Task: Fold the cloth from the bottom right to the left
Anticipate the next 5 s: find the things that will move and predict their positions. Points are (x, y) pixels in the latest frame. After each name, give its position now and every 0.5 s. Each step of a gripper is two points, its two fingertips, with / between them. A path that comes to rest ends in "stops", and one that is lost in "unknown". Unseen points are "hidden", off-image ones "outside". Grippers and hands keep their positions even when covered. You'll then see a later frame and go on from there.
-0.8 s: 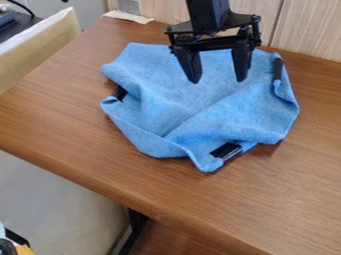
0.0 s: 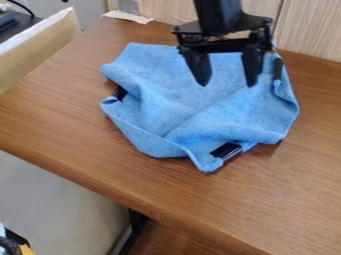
blue cloth: (200, 101) (200, 101) (200, 101) (200, 101) (202, 102) (205, 104) (213, 111) (206, 100) (201, 92) (196, 88) (192, 84)
black robot gripper: (204, 85)/(251, 86) (219, 116)/(266, 136) (217, 153)/(258, 180) (205, 149)/(242, 175) (212, 159)/(230, 170) (224, 164)/(235, 171) (252, 182)/(261, 189) (243, 124)/(251, 128) (226, 87)/(234, 90) (197, 85)/(204, 88) (168, 82)/(174, 85)

